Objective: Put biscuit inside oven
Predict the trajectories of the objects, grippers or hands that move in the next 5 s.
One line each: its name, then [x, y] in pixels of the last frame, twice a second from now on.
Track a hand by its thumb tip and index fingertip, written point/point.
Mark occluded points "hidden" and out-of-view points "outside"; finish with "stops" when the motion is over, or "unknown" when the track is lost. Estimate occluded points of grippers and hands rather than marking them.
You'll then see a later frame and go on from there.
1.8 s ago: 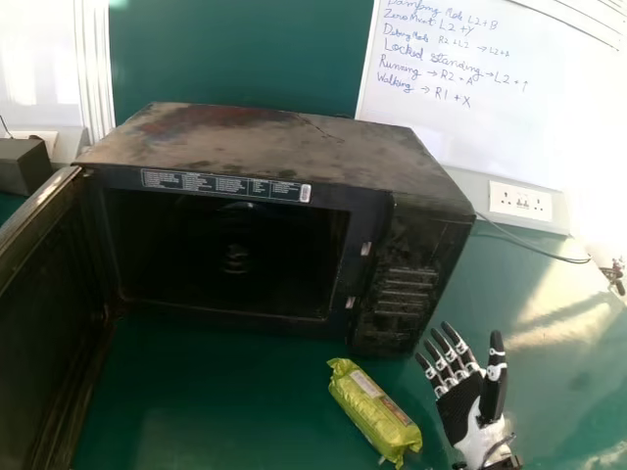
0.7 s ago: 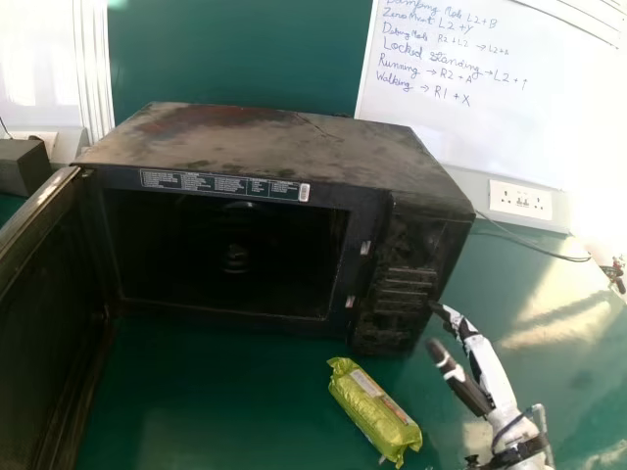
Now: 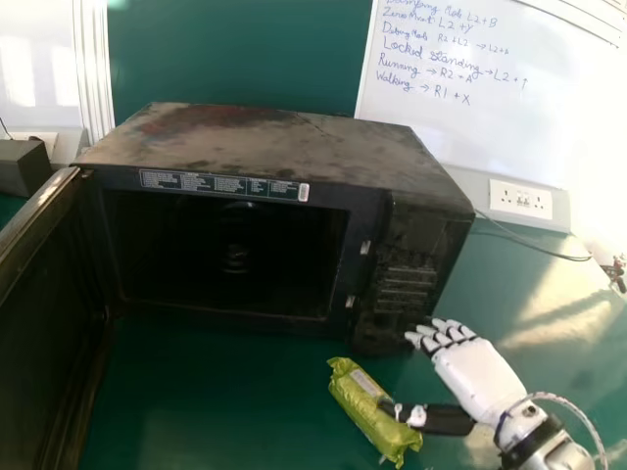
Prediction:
green biscuit packet: [374, 411] [374, 411] [373, 411] [368, 408] [371, 406] [382, 403] [387, 401] [386, 400] [384, 399] [368, 398] [338, 397]
right robot hand: [378, 403]/[400, 336] [370, 415]/[391, 349] [359, 421]/[380, 356] [342, 413]/[363, 352] [343, 410]/[365, 353] [357, 421]/[381, 371] [365, 424]/[388, 382] [367, 417]/[388, 384] [366, 413]/[388, 385] [348, 413]/[374, 384] [319, 414]/[345, 380]

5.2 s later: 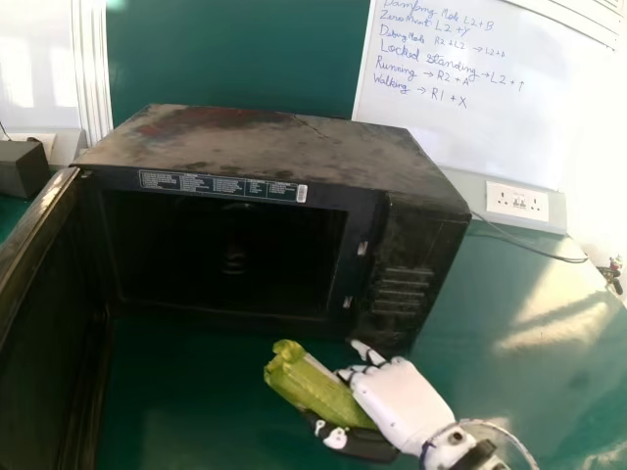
green biscuit packet: [324, 396] [285, 385] [254, 362] [232, 339] [216, 310] [217, 285] [236, 263] [247, 253] [255, 250] [258, 252] [260, 254]
right robot hand: [306, 413]/[332, 378] [268, 403]/[294, 363] [237, 382]/[262, 343] [215, 359]/[241, 322] [201, 329]/[228, 295] [203, 303]/[232, 272] [221, 278]/[250, 251] [231, 266]/[262, 241] [236, 261]/[269, 239] [239, 262]/[272, 241] [240, 263]/[274, 244]

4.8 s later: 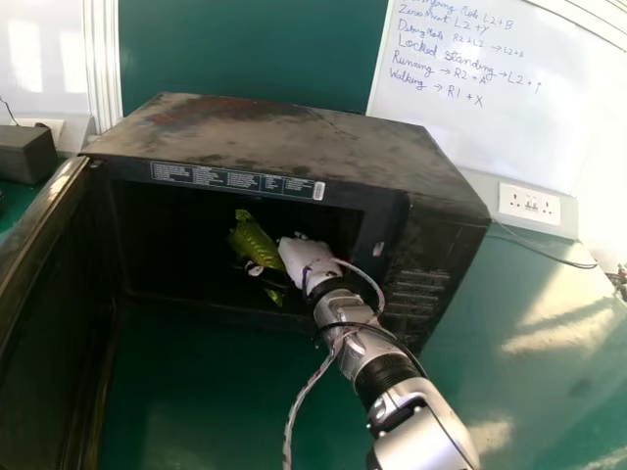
green biscuit packet: [260, 253] [261, 256] [261, 255] [261, 258] [261, 261] [259, 266] [261, 269] [252, 270] stops
black microwave oven door: [51, 339] [51, 339] [51, 339] [51, 339] [51, 339] [53, 339] [55, 339] [52, 343] [52, 346] [95, 352] [124, 348]
right robot hand: [240, 262]/[274, 243] [240, 263]/[274, 245] [237, 266]/[271, 242] [233, 270]/[267, 238] [229, 273]/[262, 235] [230, 282]/[261, 235] [238, 300]/[267, 243] [270, 330]/[293, 260] [326, 352]/[326, 287] [442, 336]/[383, 308] [475, 339]/[410, 324]

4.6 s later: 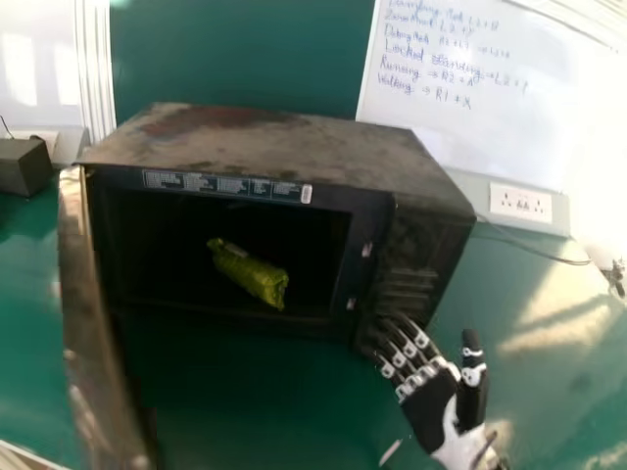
black microwave oven door: [106, 353] [129, 347] [152, 340] [175, 333] [181, 329] [192, 321] [203, 313] [221, 286] [226, 265] [230, 253] [228, 252]
left robot hand: outside outside outside [44, 468]/[73, 396] [72, 465]/[98, 363] [111, 452]/[130, 347] [150, 439]/[162, 330] [187, 428]/[210, 323] [224, 397]/[249, 302] [252, 372]/[276, 287] [257, 373]/[282, 288]
right robot hand: [468, 331]/[396, 312] [477, 341]/[413, 327] [485, 351]/[430, 342] [494, 361]/[448, 357] [487, 367]/[444, 361] [486, 367]/[443, 360] [486, 366]/[443, 359] [489, 365]/[445, 359] [488, 366]/[445, 358] [486, 367]/[447, 359] [483, 368]/[445, 359]

